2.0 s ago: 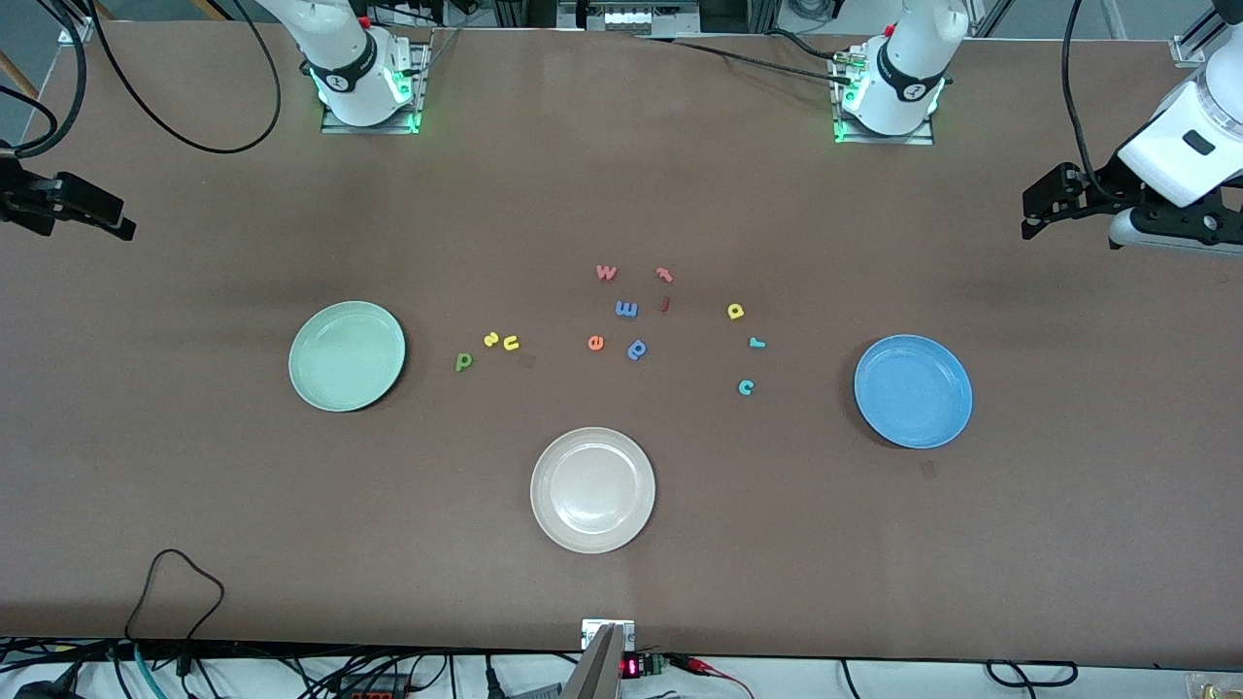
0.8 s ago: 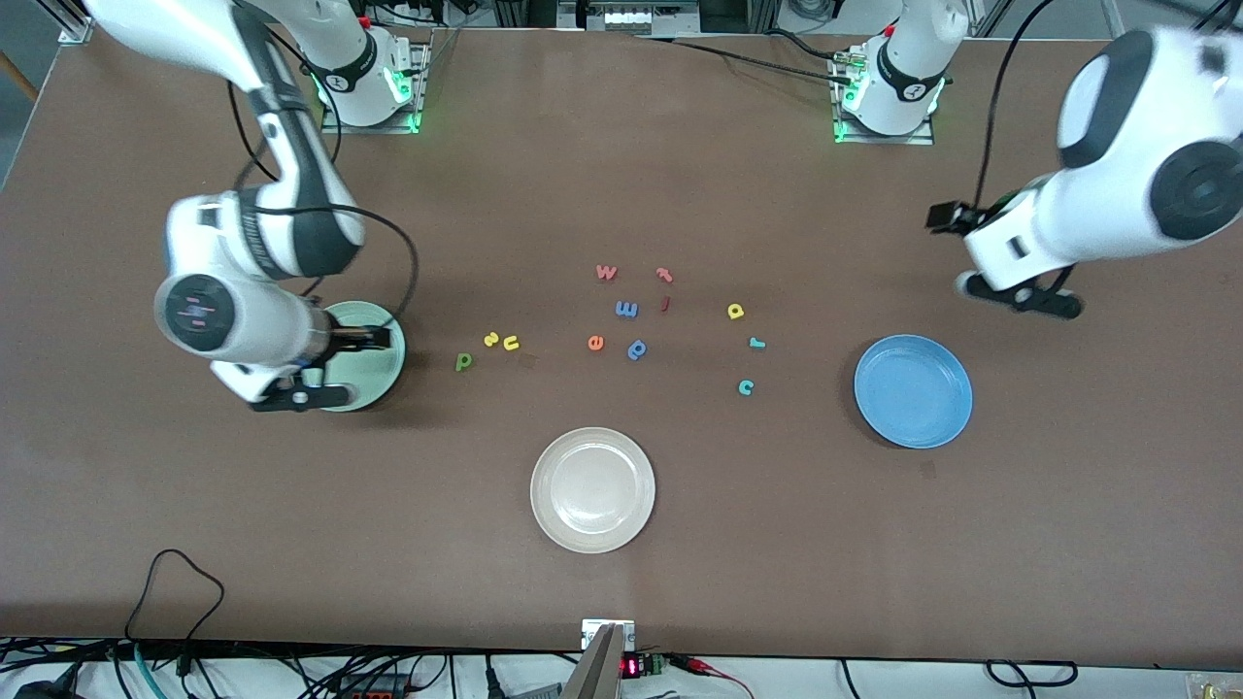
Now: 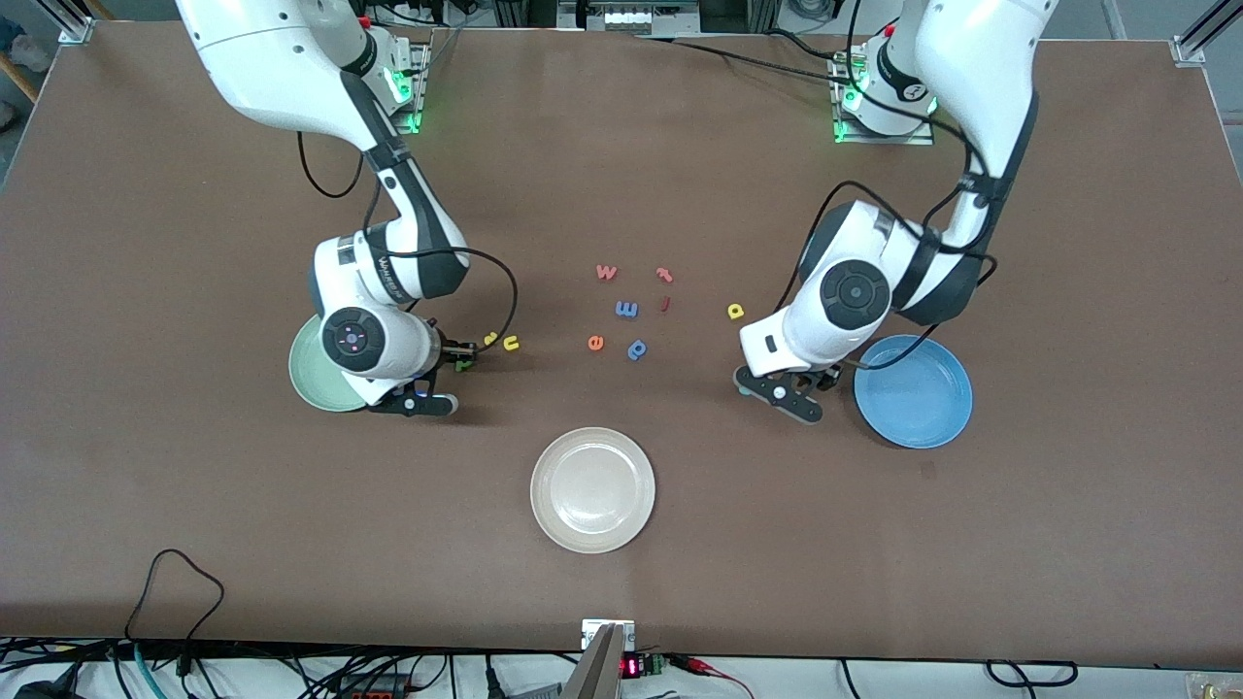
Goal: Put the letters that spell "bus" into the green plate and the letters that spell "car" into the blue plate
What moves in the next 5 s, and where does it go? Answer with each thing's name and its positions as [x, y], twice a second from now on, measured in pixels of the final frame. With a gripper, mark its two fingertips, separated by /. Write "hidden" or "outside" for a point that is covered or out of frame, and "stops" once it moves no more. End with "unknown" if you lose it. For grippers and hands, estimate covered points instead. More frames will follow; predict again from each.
green letter b: [462, 361] hidden hidden hidden hidden hidden hidden hidden hidden hidden [369, 348]
robot's left gripper: [757, 358]/[799, 380] [735, 383]/[773, 404] [730, 377]/[762, 397] [740, 385]/[751, 392] [800, 388]/[813, 394] [908, 393]/[922, 398] [880, 380]/[916, 396] [775, 345]/[827, 357] [744, 339]/[780, 348] [739, 334]/[766, 342] [744, 337]/[765, 344]
robot's right gripper: [427, 352]/[464, 354] [438, 359]/[473, 362] [442, 363]/[475, 366] [455, 361]/[485, 364] [462, 363]/[477, 365] [403, 348]/[419, 350] [348, 342]/[364, 342] [370, 343]/[413, 346] [437, 330]/[478, 332] [460, 329]/[496, 331] [467, 331]/[502, 332]

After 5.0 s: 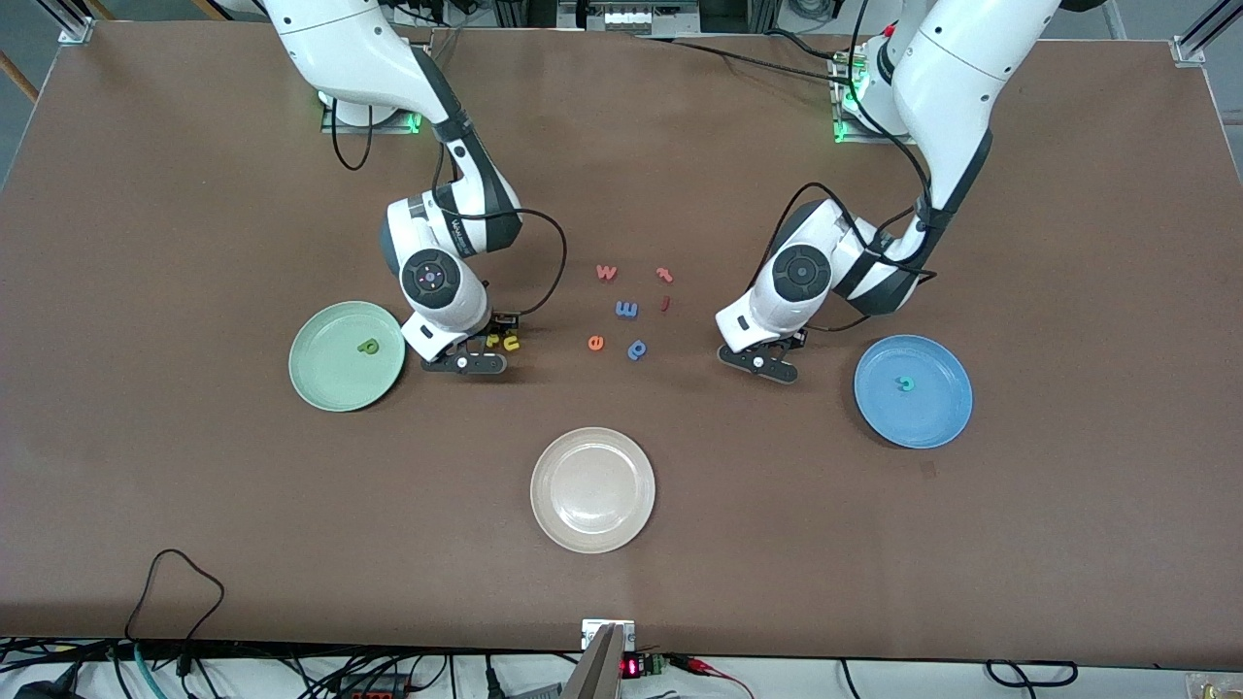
yellow letter s: [489, 338] hidden hidden hidden hidden hidden hidden [344, 353] stops
yellow letter a: hidden hidden [734, 311] [734, 311] hidden hidden hidden hidden hidden hidden [899, 394]
robot's left gripper: [744, 337]/[766, 344] [784, 343]/[800, 347] [884, 361]/[909, 368] [791, 325]/[845, 337] [723, 307]/[767, 313] [721, 307]/[751, 311] [731, 312]/[747, 315] [787, 330]/[804, 334] [887, 356]/[916, 365] [896, 352]/[958, 369] [1001, 321]/[1082, 329]
robot's right gripper: [466, 331]/[501, 332] [475, 332]/[501, 332] [479, 339]/[504, 339] [486, 339]/[500, 339] [377, 345]/[392, 345] [329, 347]/[345, 346] [356, 349]/[408, 348] [469, 339]/[502, 342] [491, 346]/[524, 348] [493, 347]/[525, 349] [508, 346]/[524, 347]

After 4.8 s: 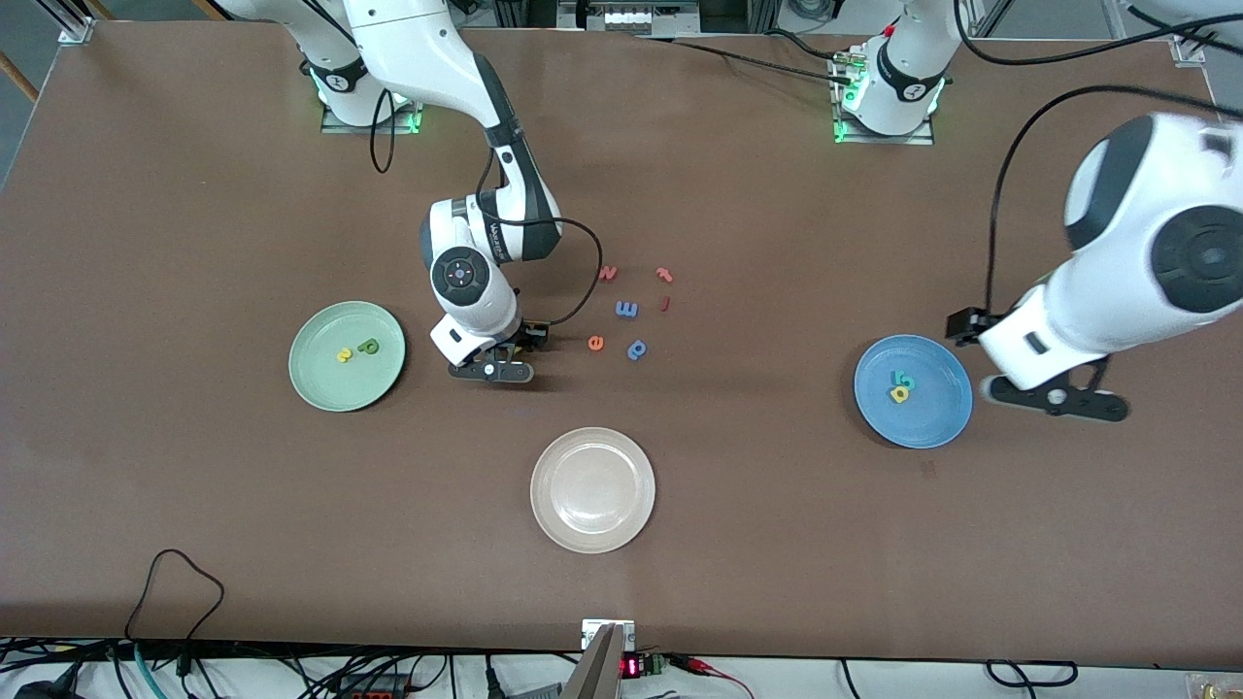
robot's left gripper: [961, 339]/[1036, 351] [1024, 304]/[1106, 307] [1015, 257]/[1094, 257] [1011, 248]/[1089, 248] [1017, 249]/[1096, 248] [1004, 246]/[1084, 247] [965, 232]/[1046, 239] stops
robot's right gripper: [502, 345]/[529, 347] [508, 347]/[524, 347] [463, 346]/[479, 346] [342, 342]/[360, 341] [321, 340]/[349, 338] [301, 338]/[357, 342] [280, 339]/[343, 345] [225, 356]/[294, 358] [89, 319]/[169, 315] [24, 285]/[99, 289] [33, 281]/[110, 285]

